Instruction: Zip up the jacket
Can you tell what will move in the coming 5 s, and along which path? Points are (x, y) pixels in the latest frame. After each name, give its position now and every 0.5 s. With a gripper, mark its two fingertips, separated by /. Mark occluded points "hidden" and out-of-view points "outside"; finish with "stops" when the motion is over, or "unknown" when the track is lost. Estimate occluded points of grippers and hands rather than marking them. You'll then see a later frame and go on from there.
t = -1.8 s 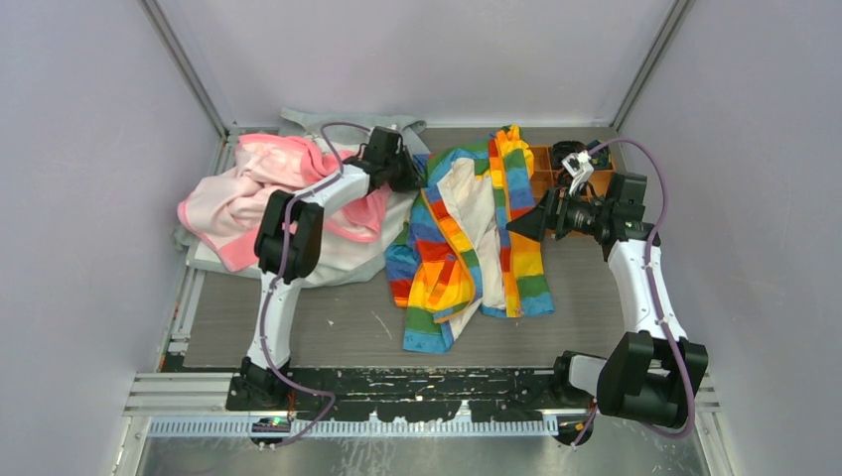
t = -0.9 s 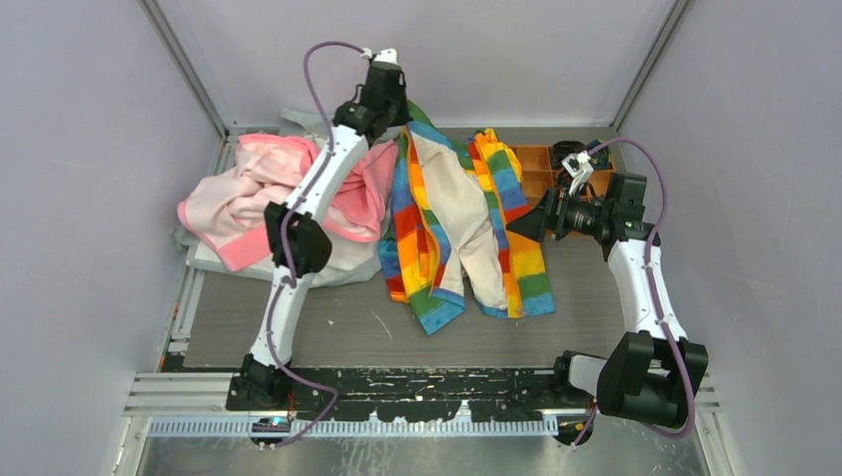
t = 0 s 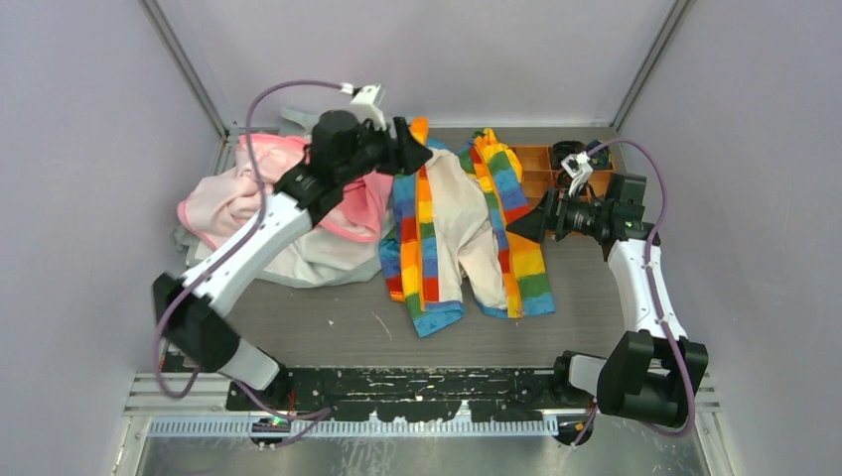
robot's left gripper: (412, 150)/(433, 153) (404, 293)/(420, 292) (410, 294)/(427, 290) (416, 296)/(432, 291) (427, 296)/(438, 294) (447, 278)/(448, 278) (486, 290)/(496, 293) (445, 282)/(462, 294) (435, 299)/(458, 322) (460, 309)/(478, 326) (457, 312)/(459, 314)

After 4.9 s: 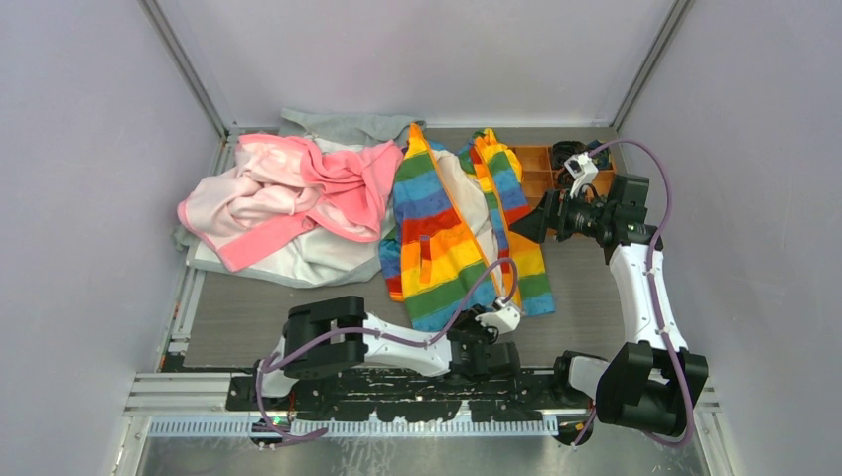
robot's left gripper: (457, 311)/(462, 315) (431, 312)/(432, 312) (424, 308)/(443, 332) (459, 299)/(482, 325) (439, 307)/(440, 308) (410, 309)/(411, 310) (403, 312)/(404, 313) (399, 317)/(404, 322) (385, 285)/(418, 310) (378, 240)/(407, 240) (390, 237)/(403, 238)

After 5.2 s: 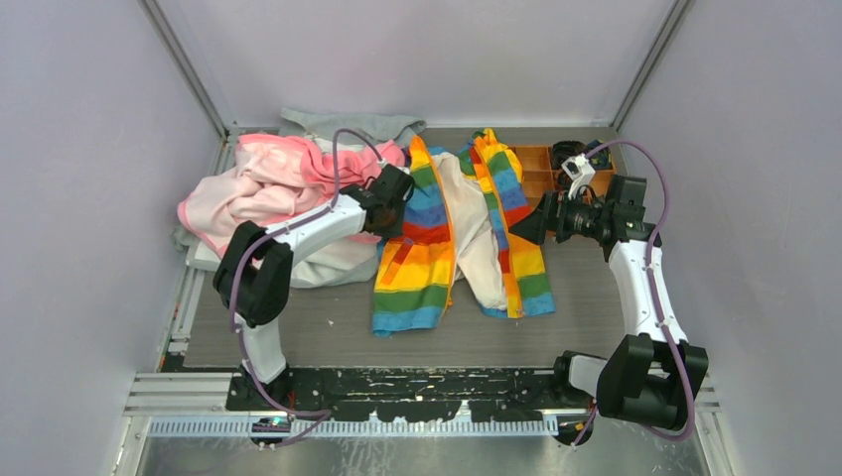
robot's left gripper: (391, 234)/(393, 234) (365, 217)/(385, 219) (368, 166)/(403, 167) (372, 207)/(404, 224) (359, 197)/(392, 220) stops
robot's right gripper: (511, 228)/(532, 221) (512, 230)/(534, 223) (513, 246)/(534, 232) (512, 260)/(533, 244) (515, 281)/(527, 264) (523, 308)/(526, 289) (526, 318)/(524, 308) stops

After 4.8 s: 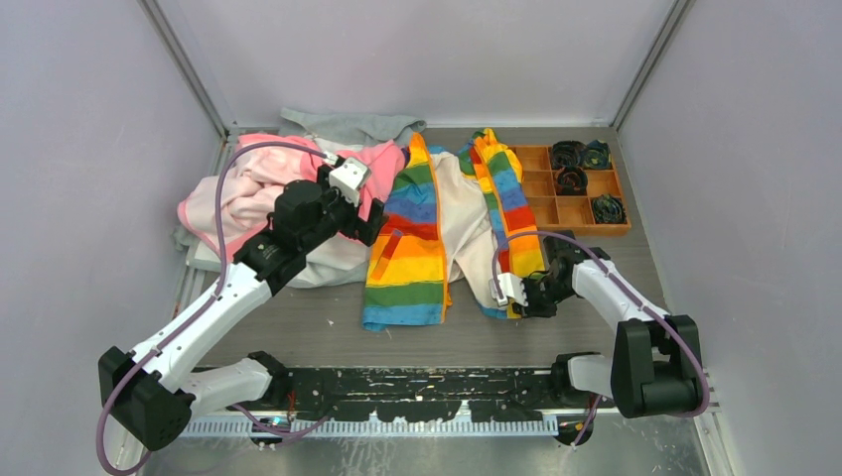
robot's left gripper: (354, 193)/(388, 216) (354, 193)/(388, 216) (354, 193)/(388, 216) (354, 193)/(388, 216) (354, 193)/(388, 216) (354, 193)/(388, 216) (354, 193)/(388, 216) (354, 192)/(388, 216) (354, 192)/(388, 216) (354, 192)/(388, 216) (373, 200)/(402, 226)

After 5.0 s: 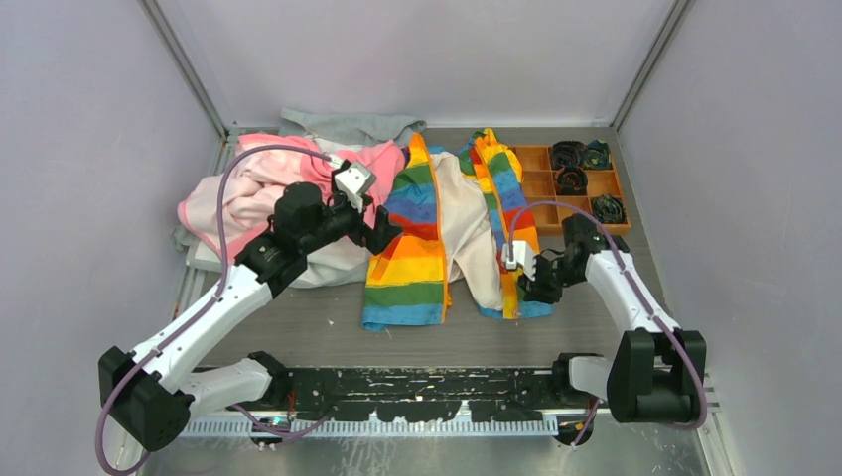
robot's left gripper: (375, 201)/(404, 227) (445, 301)/(460, 314) (489, 308)/(510, 312) (503, 297)/(517, 298) (502, 297)/(515, 296) (499, 302)/(513, 302) (504, 300)/(517, 300) (511, 301)/(523, 300) (507, 295)/(508, 295) (505, 278)/(505, 278) (513, 276)/(514, 276)
robot's right gripper: (523, 298)/(524, 292) (524, 275)/(540, 252) (527, 263)/(555, 240) (532, 258)/(562, 236) (534, 256)/(565, 234) (534, 256)/(565, 234) (534, 256)/(565, 234) (531, 257)/(562, 235) (526, 261)/(554, 239) (522, 317)/(522, 278) (519, 316)/(518, 290)

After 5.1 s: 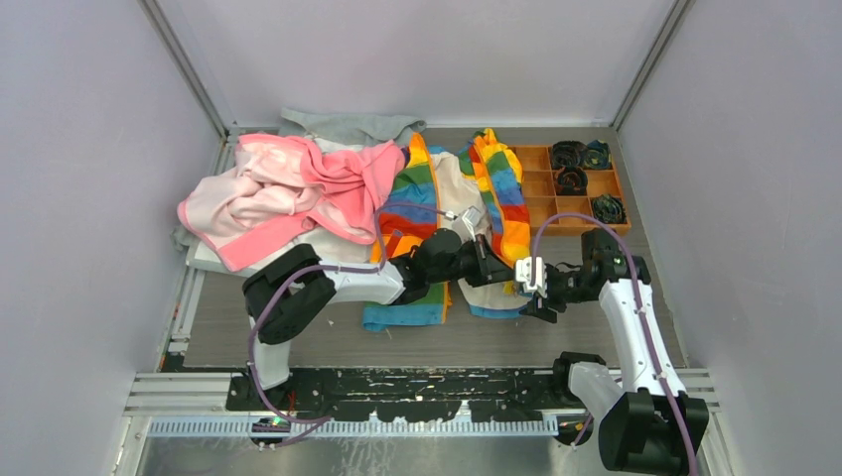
robot's right gripper: (519, 310)/(519, 284) (519, 304)/(521, 281) (517, 294)/(520, 279) (518, 297)/(519, 288) (518, 297)/(519, 288) (517, 301)/(518, 289) (519, 294)/(519, 291) (519, 296)/(520, 288) (519, 291)/(520, 286) stops

